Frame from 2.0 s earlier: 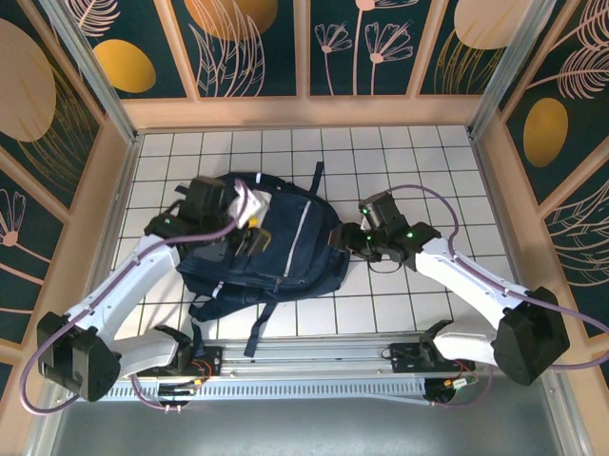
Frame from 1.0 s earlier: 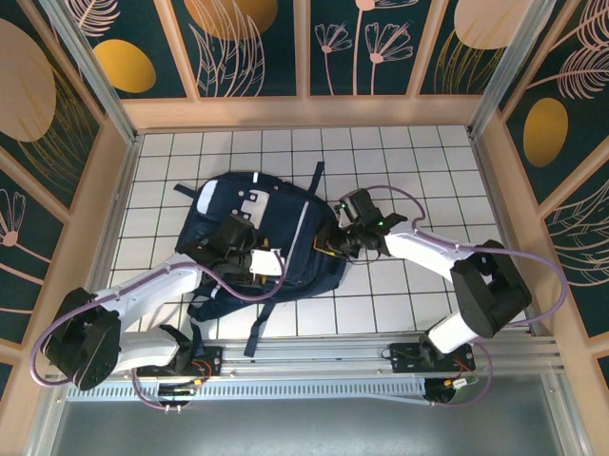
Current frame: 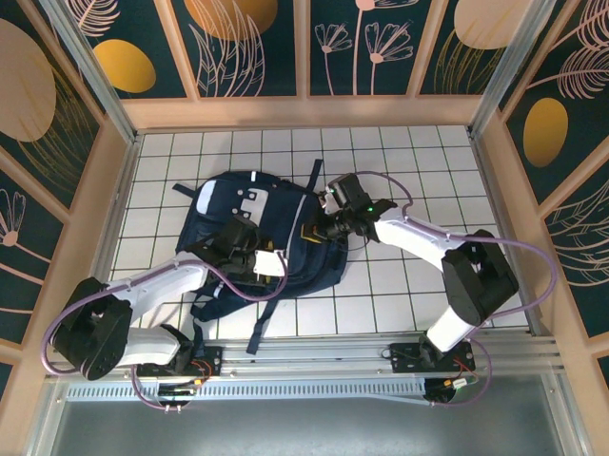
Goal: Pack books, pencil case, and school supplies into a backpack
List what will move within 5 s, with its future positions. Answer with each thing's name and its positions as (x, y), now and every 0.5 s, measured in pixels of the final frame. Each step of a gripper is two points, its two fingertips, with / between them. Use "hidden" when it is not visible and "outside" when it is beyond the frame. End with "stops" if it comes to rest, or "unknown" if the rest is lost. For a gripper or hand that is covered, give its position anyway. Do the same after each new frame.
navy backpack: (262, 238) (266, 232) (271, 232) (275, 235) (280, 237) (277, 236) (274, 235) (272, 231) (270, 228) stops
robot's left gripper: (275, 252)/(266, 274) (278, 262)/(278, 263) (289, 249)/(289, 249) (293, 247)/(293, 247) (296, 245)/(296, 246) (295, 242)/(295, 242) (290, 244)/(290, 244) (275, 246)/(275, 246) stops
robot's right gripper: (302, 233)/(303, 233) (304, 226)/(310, 229) (316, 244)/(328, 243) (302, 253)/(316, 248) (298, 246)/(310, 243) (310, 240)/(310, 240) (322, 237)/(322, 237) (351, 237)/(355, 237) (326, 247)/(334, 234) (316, 250)/(320, 241) (326, 241)/(326, 241)

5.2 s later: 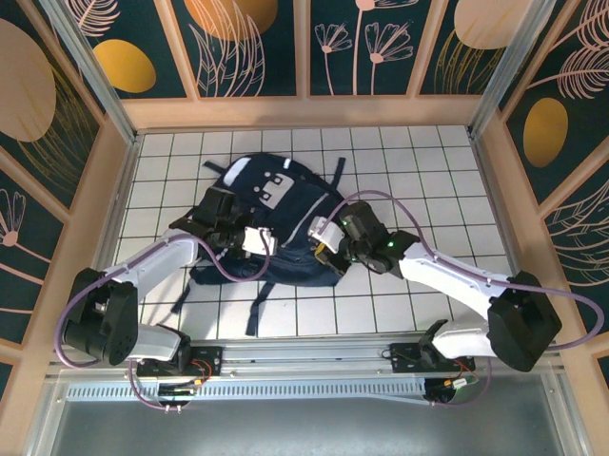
navy backpack: (272, 222) (304, 228) (304, 228) (307, 220) (309, 211) (316, 208) (325, 209) (327, 209) (323, 209) (318, 211) (314, 212)
robot's left gripper: (270, 241)/(270, 241) (278, 229)/(268, 255) (287, 246)/(280, 263) (278, 245)/(278, 245) (266, 235)/(266, 235) (269, 199)/(264, 220) (292, 214)/(285, 235) (298, 232)/(298, 232) (293, 232)/(293, 232) (293, 237)/(293, 237) (286, 250)/(286, 250)
robot's right gripper: (317, 251)/(317, 251) (296, 263)/(296, 263) (295, 263)/(296, 262) (315, 245)/(315, 244) (336, 242)/(336, 241) (311, 249)/(311, 249) (309, 248)/(309, 248) (310, 248)/(310, 248) (329, 243)/(329, 243) (346, 237)/(346, 236) (376, 215)/(378, 213)

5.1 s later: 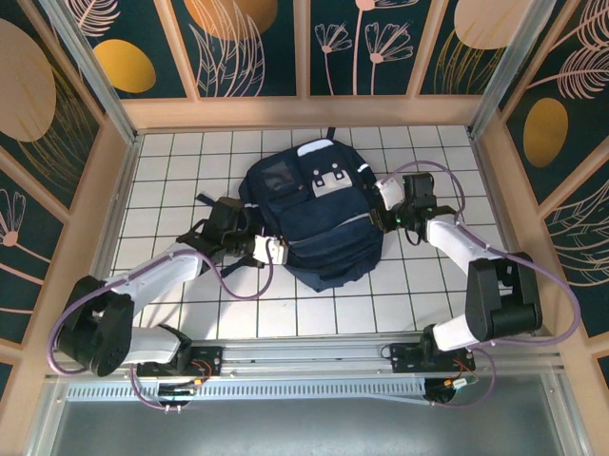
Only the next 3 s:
navy backpack: (313, 213) (305, 214) (296, 216) (291, 217) stops
robot's left gripper: (285, 248)/(285, 248) (233, 183)/(258, 211) (164, 196)/(201, 198) (159, 192)/(195, 195) (172, 207)/(206, 216) (171, 204)/(205, 211) (169, 203)/(204, 209)
robot's right gripper: (373, 213)/(379, 210) (389, 194)/(407, 193) (366, 208)/(380, 212) (363, 199)/(386, 201) (409, 218)/(443, 222) (416, 205)/(449, 209) (415, 205)/(449, 209)

